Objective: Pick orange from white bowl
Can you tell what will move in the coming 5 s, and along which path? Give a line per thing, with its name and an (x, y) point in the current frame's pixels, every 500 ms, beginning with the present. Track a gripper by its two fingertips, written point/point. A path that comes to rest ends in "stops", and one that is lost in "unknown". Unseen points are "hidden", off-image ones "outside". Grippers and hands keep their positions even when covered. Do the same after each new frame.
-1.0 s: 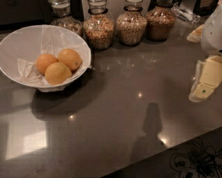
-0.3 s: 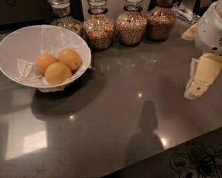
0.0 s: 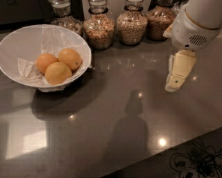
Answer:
robot gripper: (171, 89)/(165, 35) (149, 80)/(143, 32) (139, 75)/(133, 30) (131, 72)/(123, 27) (114, 66)/(102, 22) (102, 63)/(86, 19) (97, 63)/(81, 20) (92, 65)/(76, 23) (87, 66)/(73, 30) (83, 65)/(70, 34) (78, 64)/(67, 38)

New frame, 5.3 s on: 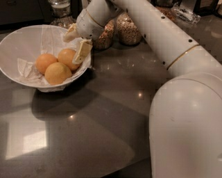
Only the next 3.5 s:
orange: (69, 60) (69, 60) (69, 60) (69, 60) (68, 59) (69, 59) (69, 59) (66, 51)
robot gripper: (76, 63)/(65, 40) (76, 64)/(65, 42) (74, 67)/(63, 45) (72, 68)/(60, 48) (70, 69)/(58, 51) (70, 69)/(58, 51) (70, 68)/(58, 50) (70, 60)/(54, 41)

